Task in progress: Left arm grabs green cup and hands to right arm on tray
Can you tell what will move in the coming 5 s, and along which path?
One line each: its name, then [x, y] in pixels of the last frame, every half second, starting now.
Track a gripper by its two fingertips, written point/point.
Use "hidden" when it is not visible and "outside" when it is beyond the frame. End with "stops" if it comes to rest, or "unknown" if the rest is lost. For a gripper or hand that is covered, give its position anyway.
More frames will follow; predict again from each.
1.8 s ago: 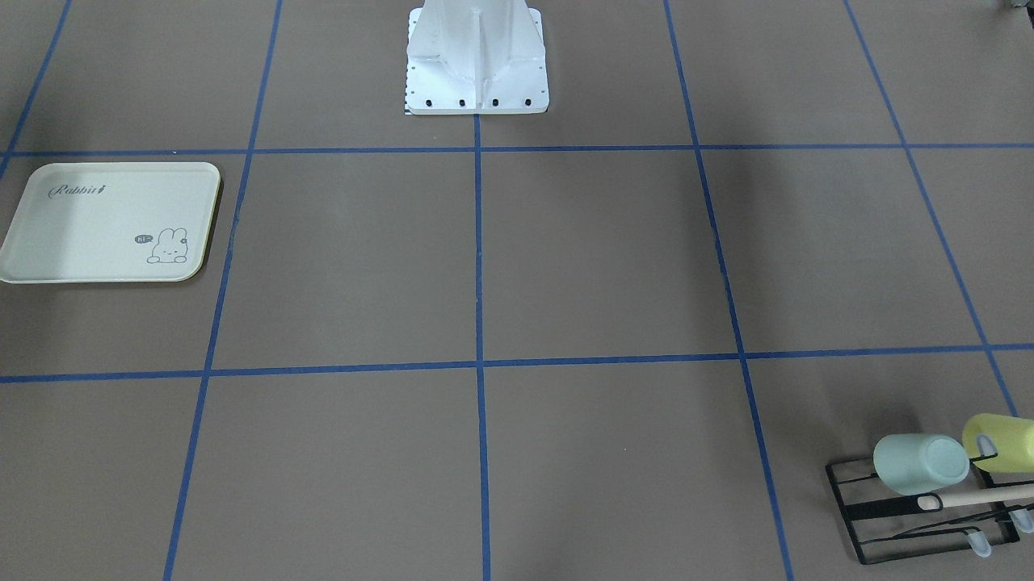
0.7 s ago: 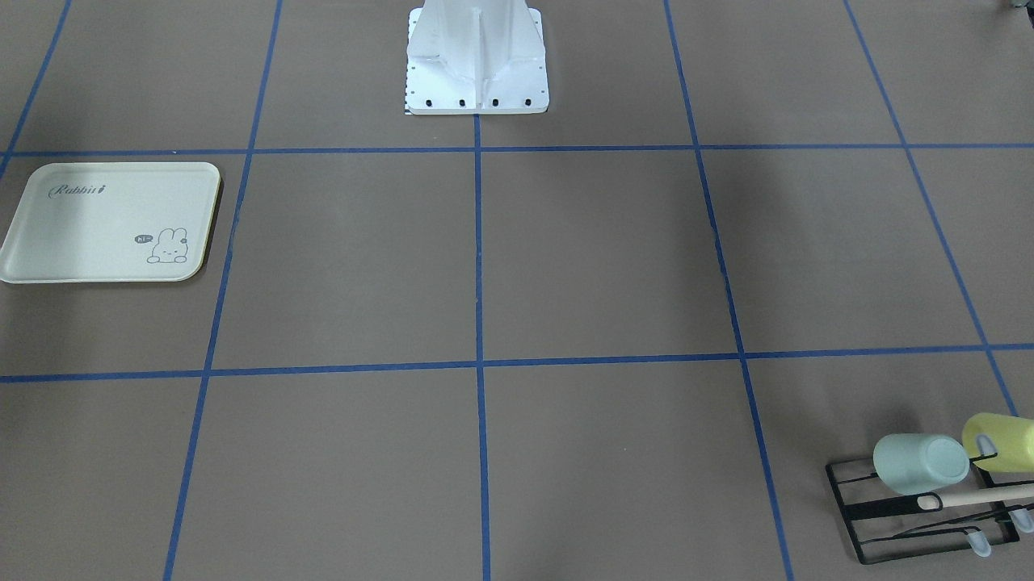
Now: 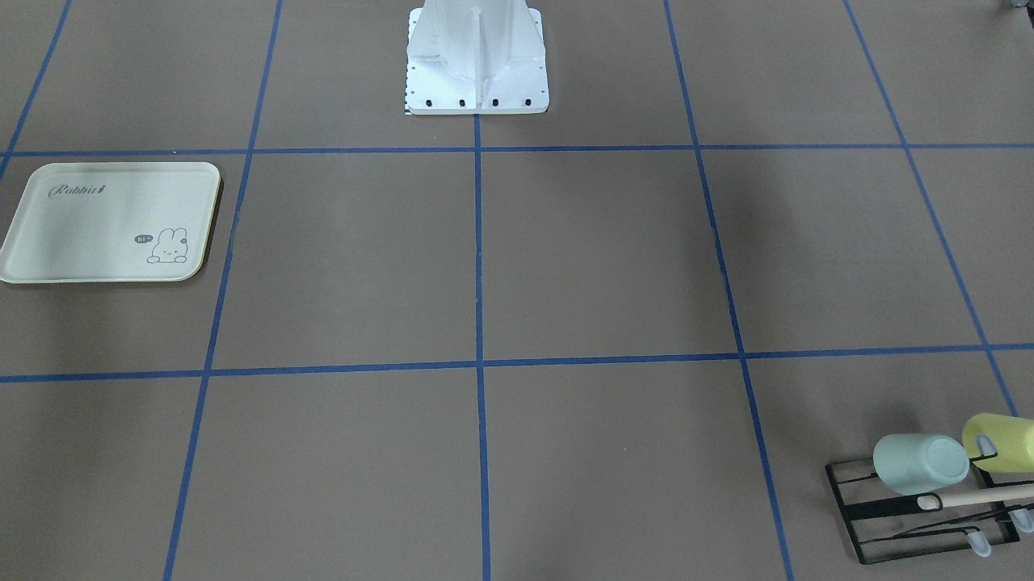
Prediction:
pale green cup: [921, 463] [921, 463] [921, 463] [921, 463] [921, 463] [921, 463] [920, 463] [919, 463] [918, 463] [930, 466] [943, 470]
robot's left gripper: outside outside outside/[988, 417] [994, 451]/[923, 448] [980, 451]/[908, 450] [970, 450]/[899, 450] [960, 450]/[895, 449] [954, 451]/[898, 450] [961, 452]/[904, 451] [958, 453]/[909, 453] [978, 458]/[928, 458]
robot's right gripper: outside outside [15, 312]/outside [32, 313]/outside stops

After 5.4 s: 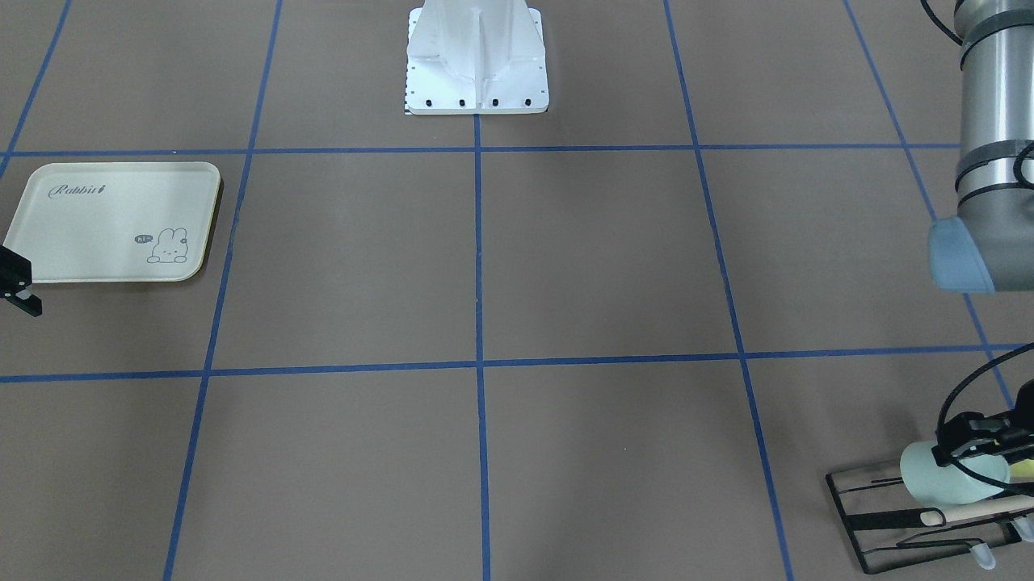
pale green cup: [955, 473] [965, 447] [970, 422] [925, 394] [880, 367] [818, 319] [731, 241] [677, 168] [627, 100] [604, 67] [581, 35]
robot's left gripper: [993, 459]/[942, 457] [1009, 433]/[959, 429] [1017, 404]/[970, 398] [998, 392]/[954, 391] [932, 362]/[904, 363] [847, 300]/[830, 297] [754, 216]/[739, 208] [695, 150]/[680, 136] [648, 90]/[635, 70] [610, 40]/[608, 12] [602, 33]/[603, 4]
robot's right gripper: [35, 311]/outside [35, 311]/outside [43, 312]/outside [112, 316]/[32, 347] [181, 302]/[113, 330] [225, 260]/[170, 295] [282, 188]/[242, 234] [361, 116]/[339, 176] [414, 46]/[411, 117] outside/[425, 74] outside/[429, 46]

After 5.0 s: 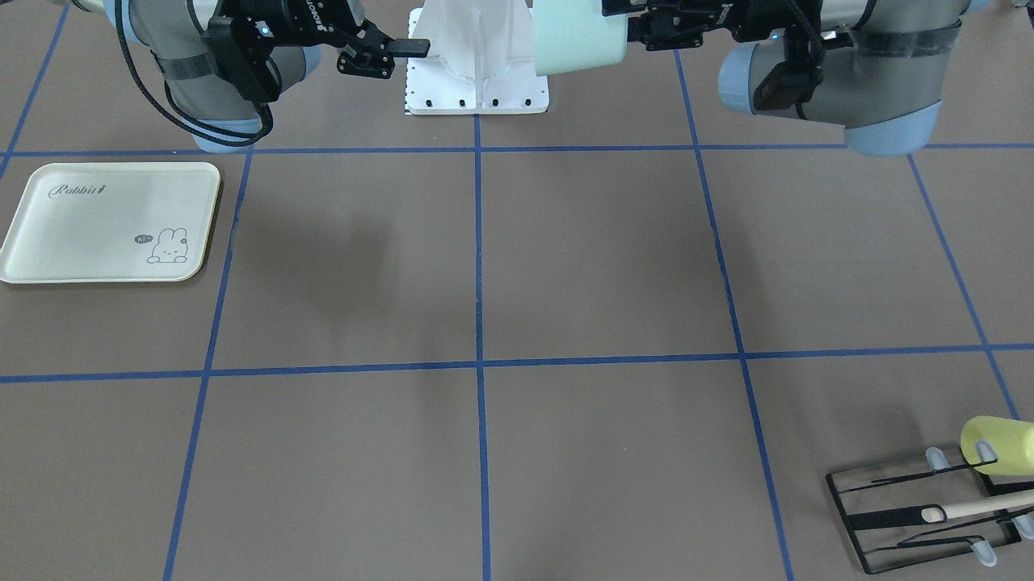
pale green cup: [580, 34] [569, 30] [557, 26] [549, 23] [543, 20] stops
robot's left gripper: [601, 33]/[602, 4] [590, 29]/[590, 1] [584, 27]/outside [572, 21]/outside [564, 18]/outside stops
robot's right gripper: outside/[429, 46] outside/[454, 50] outside/[477, 25] outside/[492, 17] outside/[499, 19] outside/[503, 23] outside/[506, 21] outside/[513, 15] outside/[513, 16] outside/[515, 10] outside/[517, 6]

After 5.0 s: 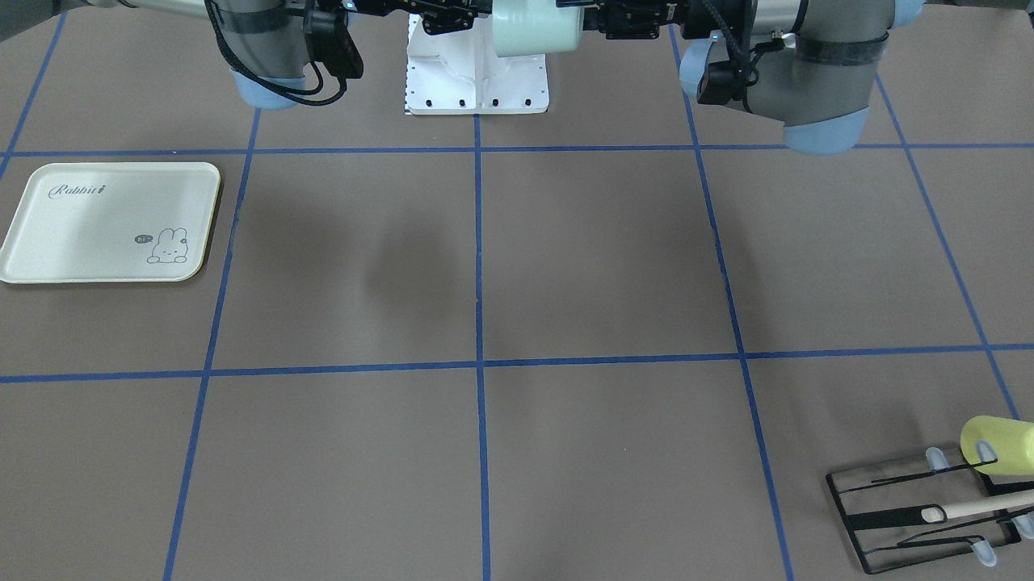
pale green cup: [536, 18] [536, 16] [536, 15] [527, 25] [481, 65] [403, 132] [325, 198] [257, 242] [195, 278] [148, 279] [104, 276]
robot's left gripper: [563, 21]/outside [563, 21]/outside [564, 22]/outside [571, 30]/outside [580, 46]/outside [635, 96]/[626, 47] [713, 145]/[693, 92] [816, 203]/[782, 155] [947, 235]/[894, 194] outside/[985, 222] outside/[1030, 219]
robot's right gripper: outside/[517, 6] outside/[518, 2] outside outside [477, 38]/[476, 40] [412, 120]/[411, 121] [329, 175]/[328, 176] [261, 215]/[260, 217] [206, 251]/[204, 252] [155, 275]/[152, 275] [103, 276]/[101, 276]

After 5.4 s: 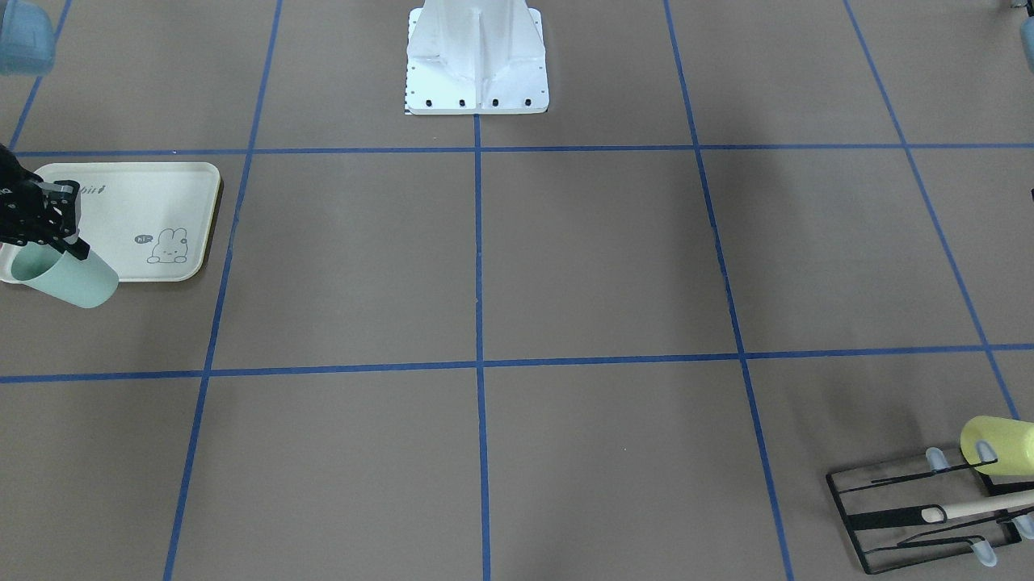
pale green cup: [66, 273] [80, 246] [93, 219] [88, 210] [80, 204] [86, 207] [94, 210] [102, 215] stops
robot's right gripper: [84, 256]/[81, 256] [118, 212]/[116, 212] [120, 206]/[118, 206] [112, 203]/[110, 204] [101, 196]/[98, 196] [104, 199]/[101, 199] [113, 204]/[111, 204] [133, 208]/[115, 211] [146, 199]/[82, 208] [85, 213]/[6, 226] outside

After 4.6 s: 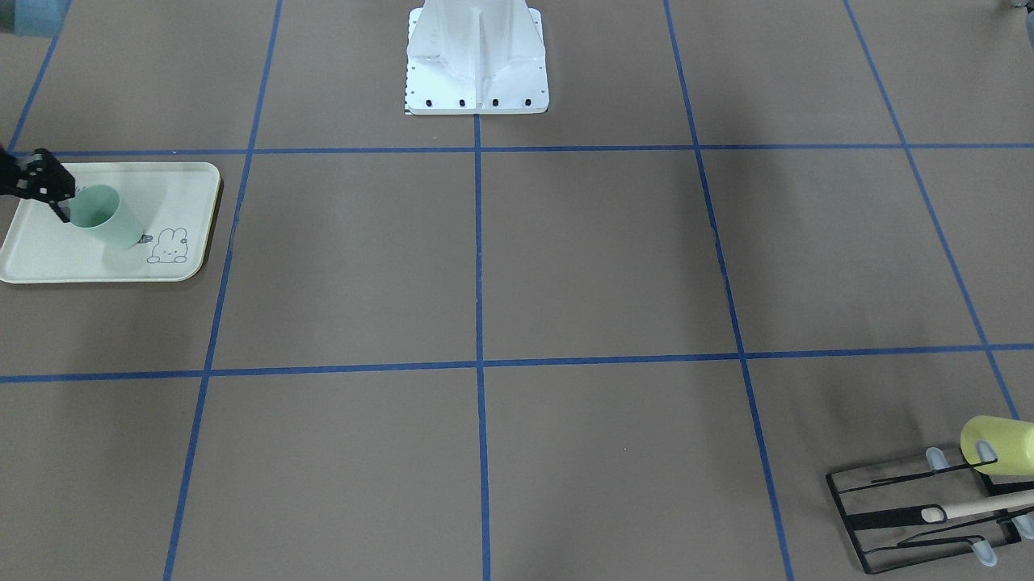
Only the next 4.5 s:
robot's right gripper: [61, 219]/outside outside outside outside stops

